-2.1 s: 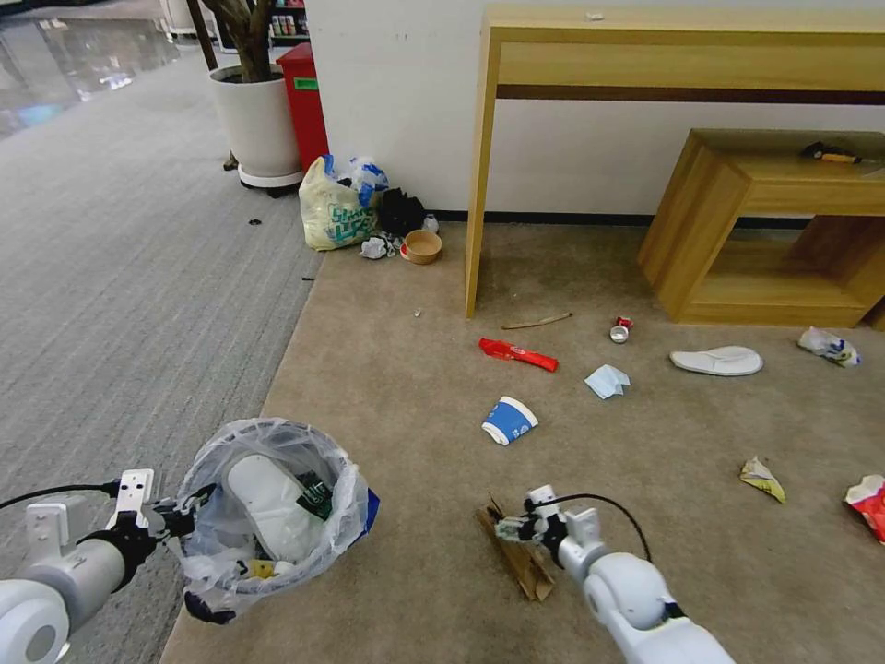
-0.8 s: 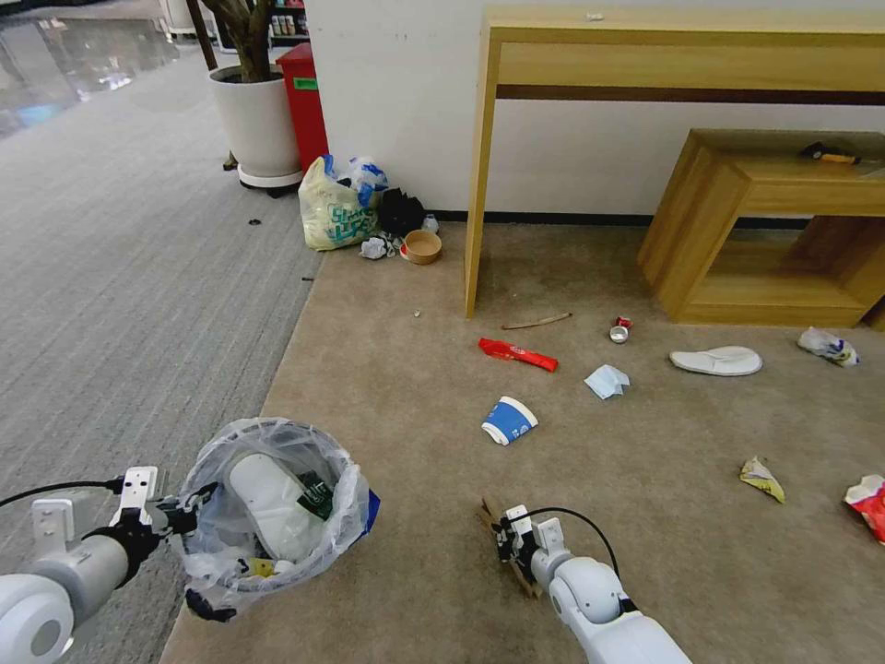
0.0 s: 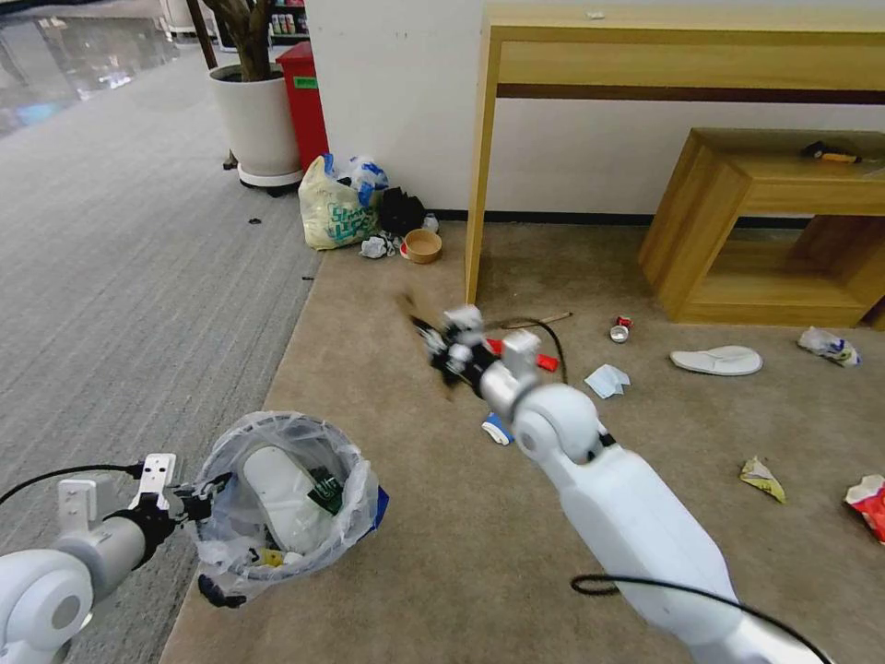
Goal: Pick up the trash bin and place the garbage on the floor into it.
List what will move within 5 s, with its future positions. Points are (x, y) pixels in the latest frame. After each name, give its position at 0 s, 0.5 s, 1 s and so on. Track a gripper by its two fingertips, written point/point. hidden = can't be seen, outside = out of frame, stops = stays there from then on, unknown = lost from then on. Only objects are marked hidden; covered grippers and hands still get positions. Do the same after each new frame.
brown cardboard piece: (427, 343) (311, 369) (250, 445) (255, 461) (259, 477) (256, 490) (248, 496) (247, 501) (249, 504) stops
flattened blue paper cup: (509, 421) hidden (509, 421) (509, 421) (509, 421) (509, 421) (509, 421) (509, 421) (509, 421) (510, 429) (512, 448)
light blue face mask: (607, 382) (607, 382) (607, 382) (607, 382) (607, 382) (607, 382) (607, 382) (607, 382) (607, 382) (609, 389) (615, 405)
red chopstick wrapper: (519, 354) (519, 354) (519, 354) (519, 354) (519, 354) (519, 354) (519, 354) (519, 354) (519, 354) (519, 360) (521, 374)
robot's left gripper: (230, 477)/(231, 477) (242, 472)/(242, 472) (248, 468)/(248, 468) (245, 465)/(245, 465) (239, 461)/(239, 461) (228, 463)/(228, 463) (219, 473)/(219, 473) (218, 478)/(218, 478) stops
robot's right gripper: (395, 309)/(394, 309) (296, 335)/(296, 335) (232, 415)/(231, 416) (231, 455)/(231, 455) (249, 451)/(224, 477) (286, 385)/(230, 432) (413, 332)/(365, 354) (513, 377)/(463, 387) (610, 417)/(552, 423) (629, 421)/(569, 424) (619, 429)/(560, 431)

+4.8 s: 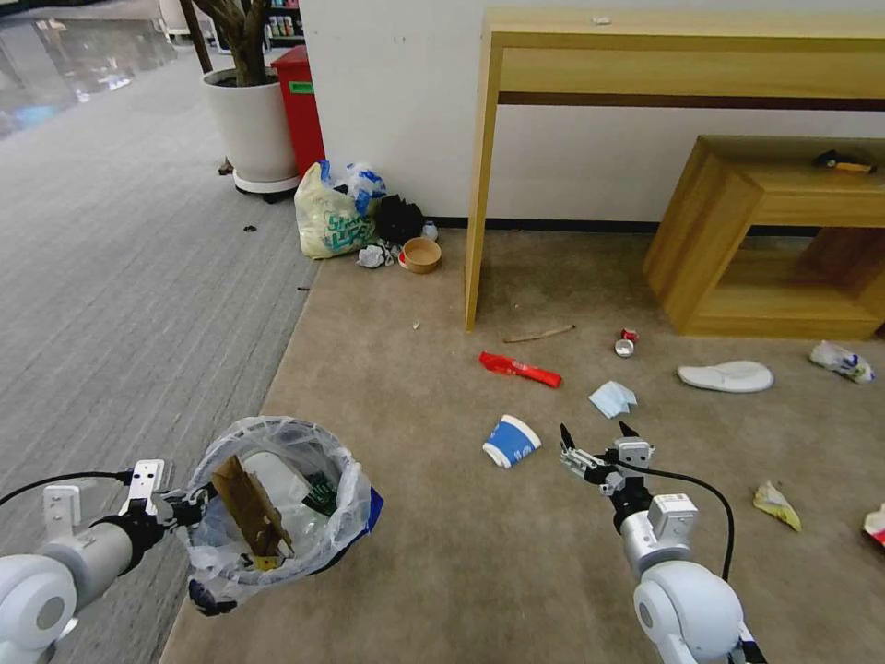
blue trash bin with plastic liner: (282, 509) (283, 510) (283, 512) (286, 513) (290, 515) (290, 514) (290, 513) (291, 513) (292, 512) (295, 505) (298, 496)
brown cardboard piece: (252, 506) (253, 508) (254, 509) (257, 510) (260, 512) (261, 511) (261, 509) (261, 509) (261, 508) (265, 502) (270, 494)
flattened blue paper cup: (512, 441) (512, 457) (513, 473) (513, 473) (513, 473) (512, 471) (512, 468) (513, 459) (514, 449) (448, 408) (365, 360)
light blue face mask: (613, 400) (618, 413) (624, 426) stops
red chopstick wrapper: (520, 369) (522, 381) (524, 393) stops
robot's left gripper: (222, 484)/(222, 484) (225, 482)/(225, 482) (224, 486)/(225, 486) (228, 486)/(228, 486) (233, 488)/(233, 488) (232, 489)/(233, 489) (233, 485)/(233, 485) (233, 485)/(233, 486) (233, 485)/(233, 485) (238, 477)/(238, 477) (245, 469)/(245, 469)
robot's right gripper: (622, 425)/(563, 427) (595, 444)/(541, 446) (559, 449)/(515, 456) (532, 473)/(490, 483) (524, 482)/(484, 494) (524, 480)/(488, 491) (516, 479)/(497, 484) (511, 477)/(507, 478) (513, 458)/(513, 458) (505, 400)/(505, 400) (416, 327)/(416, 327)

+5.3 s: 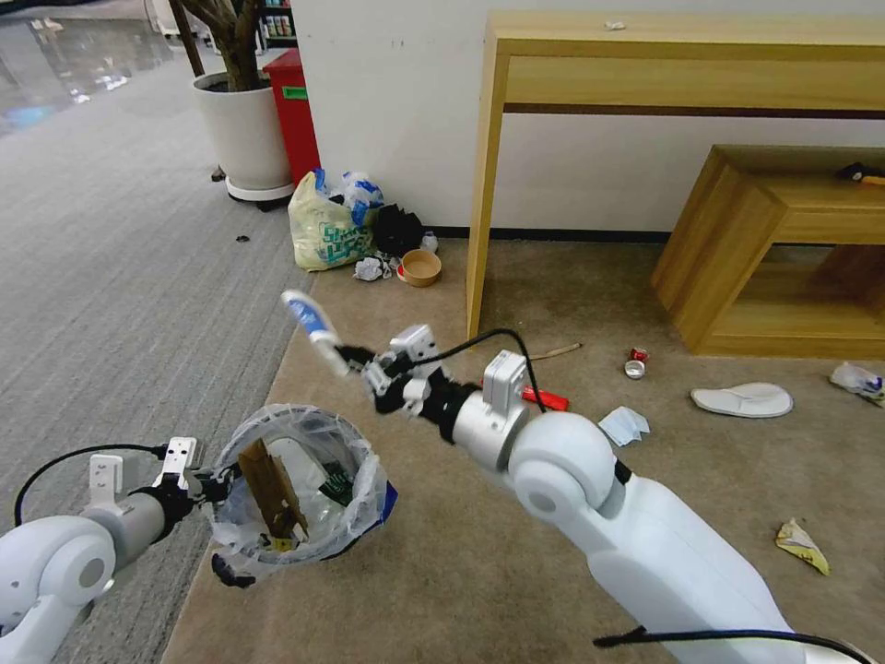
blue trash bin with plastic liner: (300, 491) (303, 486) (304, 485) (303, 489) (301, 494) (303, 498) (306, 504) (306, 510) stops
brown cardboard piece: (272, 490) (278, 485) (280, 484) (277, 488) (275, 492) (275, 497) (278, 502) (279, 508) stops
flattened blue paper cup: (315, 331) (306, 405) (304, 459) (313, 482) (322, 505) (322, 509) (325, 516) (326, 523) (327, 524) stops
light blue face mask: (624, 426) (624, 426) (624, 426) (624, 426) (624, 426) (624, 426) (624, 426) (610, 426) (579, 426) (551, 426) (536, 428)
red chopstick wrapper: (524, 393) (524, 393) (524, 393) (524, 393) (524, 393) (524, 393) (524, 393) (512, 393) (483, 393) (458, 393) (443, 394)
robot's left gripper: (246, 466)/(246, 466) (253, 463)/(253, 463) (253, 459)/(253, 459) (253, 459)/(253, 459) (248, 468)/(249, 468) (247, 474)/(247, 474) (251, 478)/(251, 478) (252, 483)/(252, 483) stops
robot's right gripper: (342, 345)/(342, 345) (326, 419)/(325, 419) (333, 471)/(332, 472) (346, 460)/(330, 474) (405, 384)/(362, 416) (529, 379)/(476, 401) (602, 417)/(544, 430) (605, 415)/(547, 427) (604, 416)/(546, 427) (600, 419)/(542, 429) (608, 422)/(550, 427)

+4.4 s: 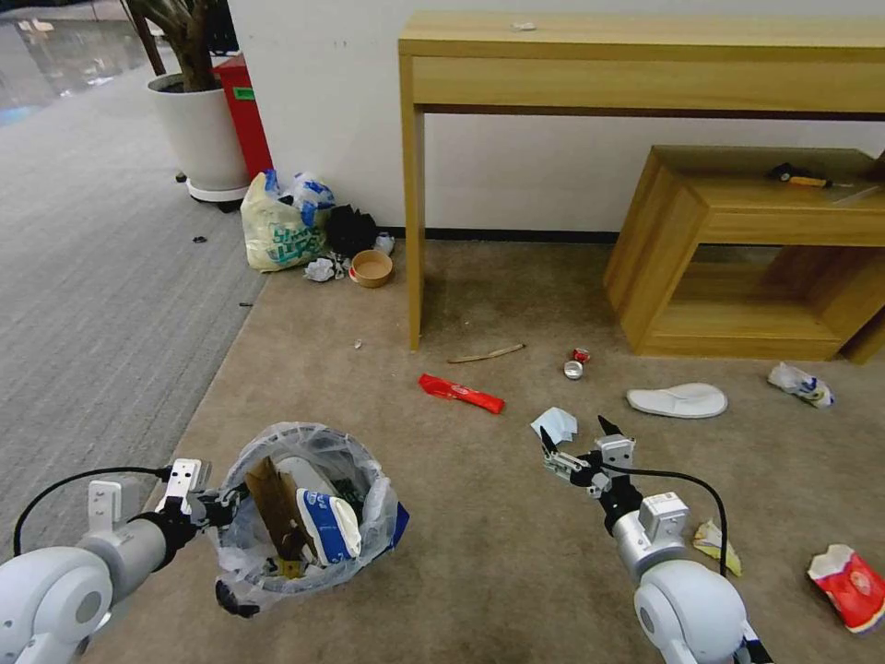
blue trash bin with plastic liner: (307, 513) (308, 514) (308, 516) (309, 516) (309, 515) (308, 512) (308, 508) (307, 504) (307, 503) (307, 506) (303, 494)
brown cardboard piece: (279, 510) (280, 511) (281, 512) (281, 512) (282, 511) (281, 508) (280, 505) (279, 501) (278, 500) (278, 502) (275, 491)
light blue face mask: (555, 426) (539, 427) (523, 429) (523, 441) (526, 463) (530, 483) (530, 485) (530, 487) (532, 486) (536, 479) (488, 380)
red chopstick wrapper: (460, 393) (446, 394) (432, 395) (429, 406) (429, 425) (429, 442) stops
robot's left gripper: (253, 486)/(254, 486) (254, 486)/(255, 486) (255, 487)/(255, 487) (256, 487)/(256, 487) (256, 487)/(257, 487) (254, 484)/(254, 484) (250, 478)/(250, 478) (251, 474)/(251, 474) (252, 476)/(253, 476) (252, 478)/(252, 478) (250, 468)/(250, 468)
robot's right gripper: (601, 419)/(542, 429) (608, 422)/(550, 428) (607, 422)/(549, 426) (605, 423)/(548, 428) (600, 425)/(543, 430) (593, 427)/(538, 430) (558, 451)/(512, 455) (552, 478)/(508, 480) (544, 487)/(519, 487) (537, 471)/(536, 471) (490, 375)/(490, 375)

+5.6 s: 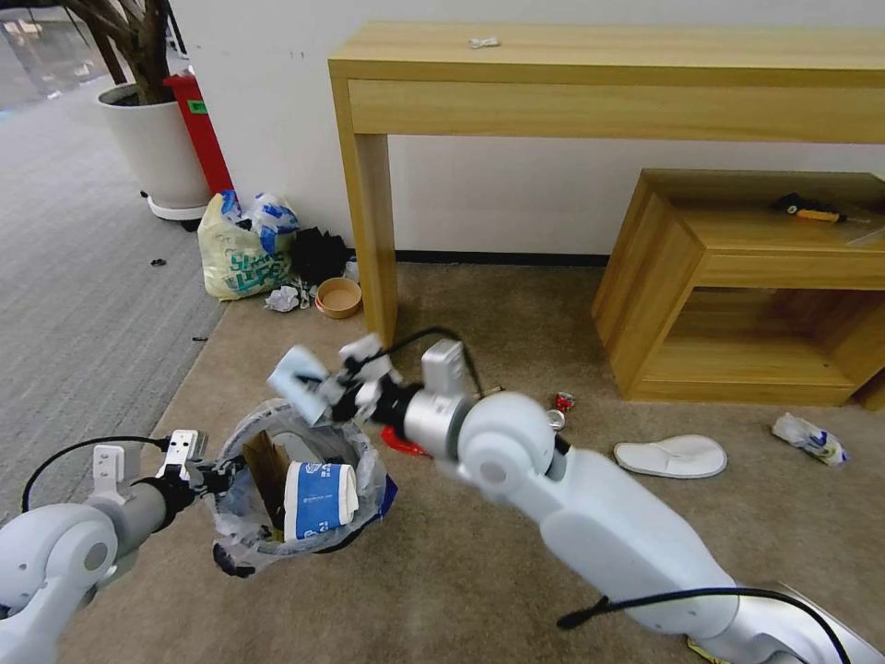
brown cardboard piece: (272, 481) (272, 483) (272, 484) (271, 485) (268, 487) (267, 490) (270, 493) (272, 497) stops
flattened blue paper cup: (319, 499) (319, 499) (319, 501) (319, 502) (317, 502) (316, 505) (318, 509) (322, 514) stops
light blue face mask: (301, 385) (279, 441) (272, 463) (264, 484) (260, 488) (259, 492) (262, 494) (264, 498) (269, 501) stops
robot's right gripper: (300, 373)/(300, 373) (285, 432)/(274, 439) (311, 416)/(268, 445) (346, 370)/(290, 400) (430, 346)/(384, 366) (445, 390)/(410, 414) (462, 428)/(433, 454) (468, 444)/(437, 467) (470, 453)/(438, 474) (468, 456)/(440, 473) (460, 462)/(450, 468)

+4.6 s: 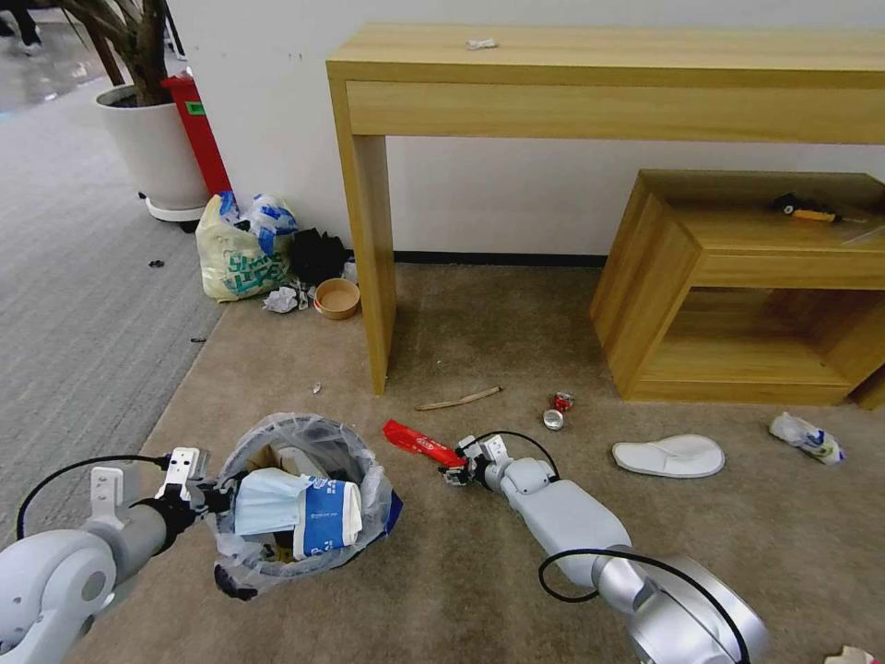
blue trash bin with plastic liner: (304, 501) (304, 501) (303, 501) (307, 491) (313, 483) (318, 479) (317, 479) (312, 477) (307, 477) (307, 482) (310, 490)
brown cardboard piece: (278, 499) (278, 499) (278, 498) (284, 484) (294, 476) (301, 472) (300, 470) (296, 469) (293, 471) (293, 476) (295, 483)
light blue face mask: (271, 501) (271, 501) (271, 499) (291, 520) (304, 526) (308, 522) (307, 520) (302, 519) (297, 520) (295, 527) (297, 536)
red chopstick wrapper: (426, 445) (426, 439) (422, 426) (390, 345) (308, 322) (242, 349) (250, 383) (259, 398) (279, 440) (291, 470) (293, 477)
robot's left gripper: (250, 475)/(251, 475) (251, 475)/(251, 475) (250, 474)/(250, 474) (251, 466)/(251, 466) (263, 456)/(264, 456) (271, 452)/(271, 452) (269, 451)/(269, 451) (264, 450)/(264, 450) (259, 449)/(259, 449) (258, 454)/(258, 454) (257, 463)/(257, 463)
robot's right gripper: (466, 457)/(443, 471) (458, 465)/(452, 468) (451, 452)/(450, 453) (432, 388)/(431, 389) (338, 335)/(336, 336) (284, 399)/(282, 401) (297, 425)/(294, 427) (305, 439)/(302, 442) (322, 430)/(293, 456) (357, 389)/(305, 428) (438, 382)/(386, 408)

